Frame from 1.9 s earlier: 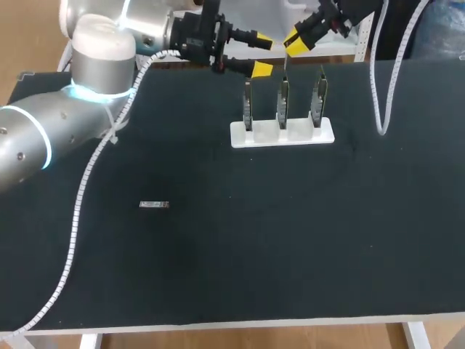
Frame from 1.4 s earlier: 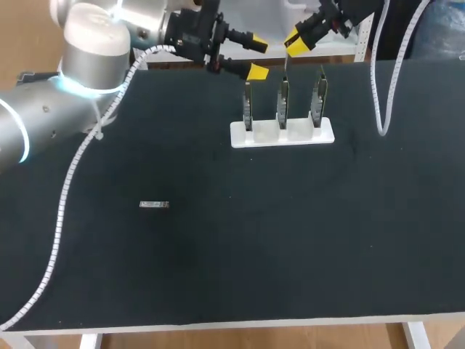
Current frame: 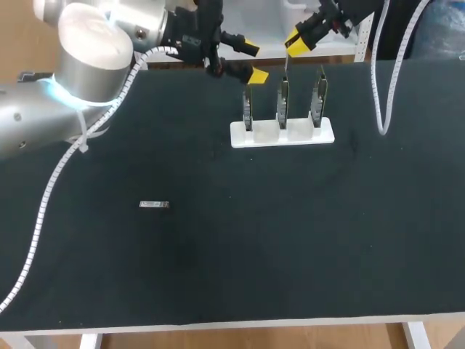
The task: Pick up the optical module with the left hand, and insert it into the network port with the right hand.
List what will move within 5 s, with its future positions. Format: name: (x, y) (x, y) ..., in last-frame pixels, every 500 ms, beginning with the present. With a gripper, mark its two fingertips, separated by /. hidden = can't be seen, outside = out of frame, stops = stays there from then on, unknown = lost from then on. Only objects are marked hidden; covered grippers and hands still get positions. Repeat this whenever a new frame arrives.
right gripper: (286, 46)/(289, 53) (286, 46)/(289, 54) (286, 47)/(289, 55) (286, 50)/(289, 58) (285, 51)/(288, 59) (285, 52)/(288, 60) stops

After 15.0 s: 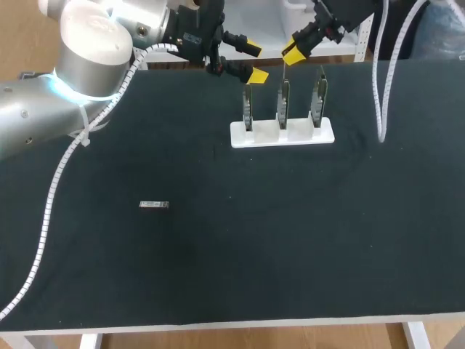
right gripper: (283, 55)/(286, 63) (284, 55)/(287, 63) (283, 55)/(286, 63) (283, 55)/(286, 63) (283, 56)/(286, 64) (283, 57)/(286, 66) (283, 49)/(288, 68) (285, 43)/(290, 63) (287, 44)/(290, 55) (286, 48)/(287, 53) (285, 50)/(285, 56)

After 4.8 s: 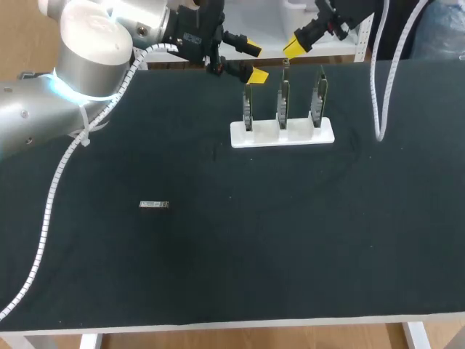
small silver optical module: (286, 71) (286, 71) (286, 73) (286, 75) (285, 78) (285, 80) (285, 82) stops
right gripper: (286, 49)/(286, 55) (283, 50)/(284, 56) (284, 53)/(285, 58) (282, 54)/(283, 60) (281, 57)/(282, 63) (281, 61)/(281, 66) (280, 64)/(282, 69) (280, 65)/(281, 70) stops

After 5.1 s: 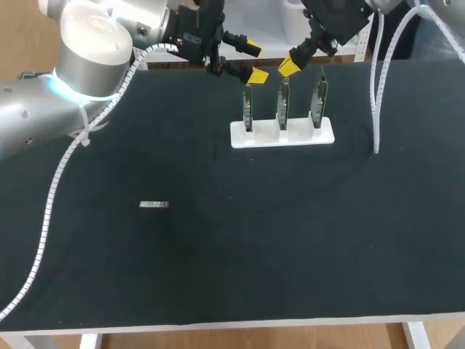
right gripper: (280, 68)/(282, 73) (281, 62)/(283, 67) (294, 51)/(296, 56) (322, 50)/(324, 55) (342, 56)/(344, 61) (346, 60)/(349, 65) (345, 60)/(347, 65) (344, 60)/(347, 67) (342, 58)/(349, 71) (340, 57)/(350, 76) (339, 57)/(350, 76)

